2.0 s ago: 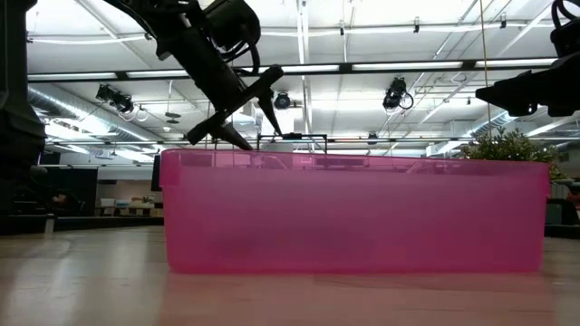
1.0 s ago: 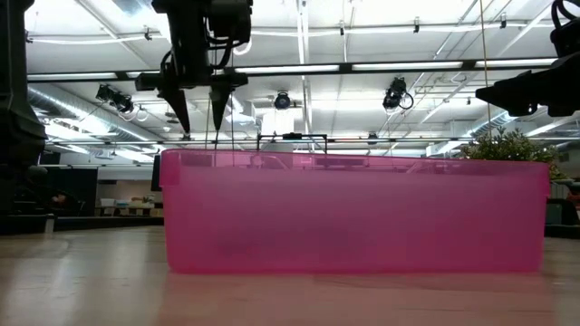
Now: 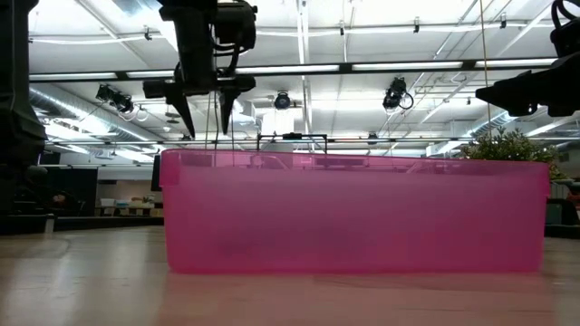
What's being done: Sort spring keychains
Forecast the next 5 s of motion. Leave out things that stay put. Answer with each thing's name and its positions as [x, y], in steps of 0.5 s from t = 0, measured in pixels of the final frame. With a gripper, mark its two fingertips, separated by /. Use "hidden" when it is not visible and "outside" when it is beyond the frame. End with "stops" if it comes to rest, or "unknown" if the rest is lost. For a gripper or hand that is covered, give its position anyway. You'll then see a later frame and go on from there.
left gripper: [195, 139]/[226, 136] [191, 152]/[222, 152] [188, 158]/[219, 158] [186, 163]/[215, 163] [183, 168]/[212, 168] [182, 170]/[211, 170] [181, 171]/[209, 171] [179, 173]/[207, 173] [180, 174]/[208, 174] [190, 187]/[217, 187] [188, 187]/[215, 188]

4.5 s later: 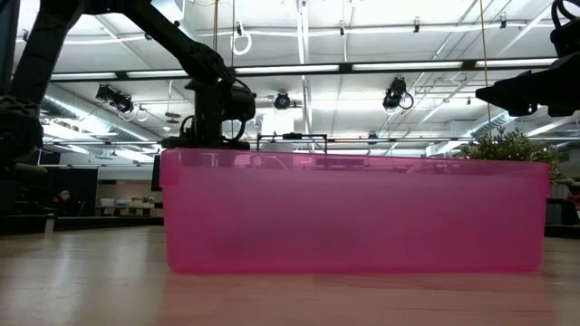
left gripper: [190, 187]/[217, 187] [188, 187]/[215, 188] [186, 187]/[213, 188] [184, 187]/[211, 189] [182, 187]/[210, 190] [176, 186]/[204, 189] [176, 186]/[204, 189] [176, 186]/[204, 189] [171, 203]/[199, 207] [170, 206]/[198, 210] [170, 213]/[199, 216]

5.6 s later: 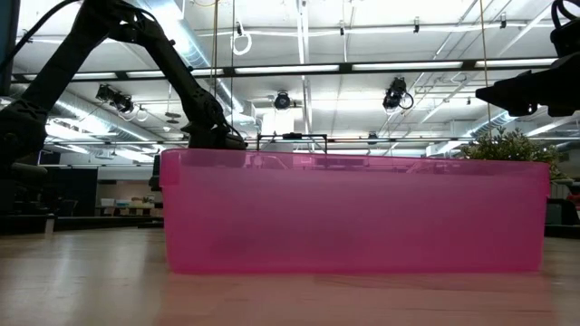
left gripper: [172, 223]/[201, 225] [172, 223]/[201, 225] [172, 223]/[201, 225] [172, 221]/[201, 223] [171, 215]/[200, 217] [171, 212]/[200, 215] [170, 200]/[199, 205] [165, 200]/[195, 205] [160, 201]/[192, 207] stops

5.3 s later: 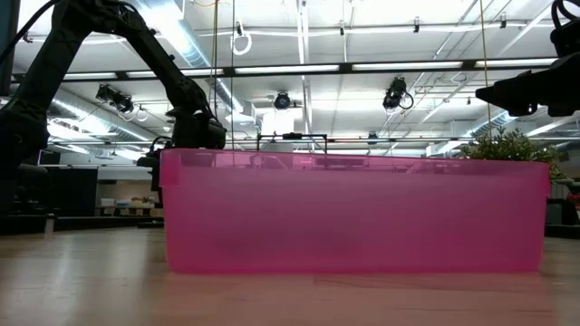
left gripper: [158, 206]/[188, 210] [156, 205]/[187, 209] [154, 204]/[186, 209] [152, 204]/[185, 208] [151, 206]/[184, 210] [149, 210]/[182, 216] [147, 215]/[181, 220] [147, 221]/[180, 225] [147, 222]/[179, 226] [149, 223]/[180, 226] [155, 226]/[186, 228]

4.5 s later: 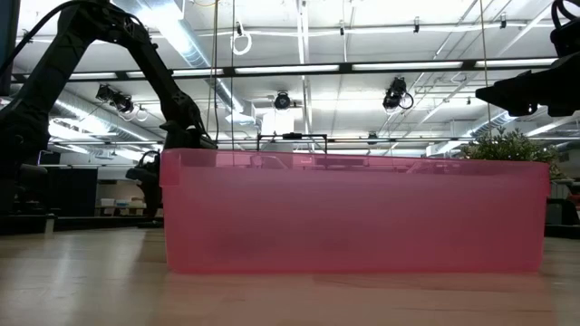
left gripper: [149, 223]/[180, 226] [155, 226]/[186, 228] [157, 226]/[185, 228] [164, 227]/[181, 228] [169, 227]/[176, 228] [169, 227]/[176, 228] [168, 221]/[175, 222] [172, 212]/[178, 213] [174, 201]/[180, 202] [177, 189]/[183, 190] [182, 178]/[188, 178]

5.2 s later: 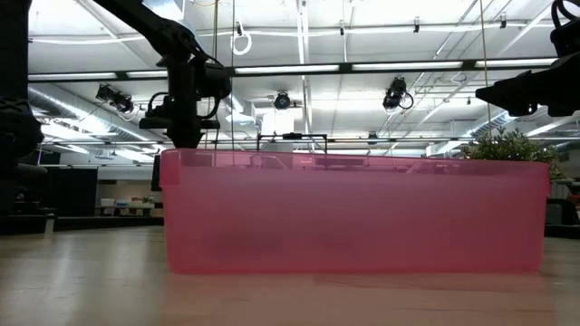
black spring keychain: hidden hidden hidden [215, 147] [236, 125] [247, 70] [270, 79] [271, 90] [271, 101] [273, 110] [275, 110]
left gripper: [184, 173]/[190, 173] [194, 163]/[200, 163] [208, 157]/[214, 157] [221, 146]/[227, 144] [243, 122]/[249, 120] [255, 67]/[261, 64] [279, 75]/[286, 73] [281, 88]/[288, 86] [282, 99]/[289, 97] [284, 108]/[292, 106] [286, 108]/[295, 106]

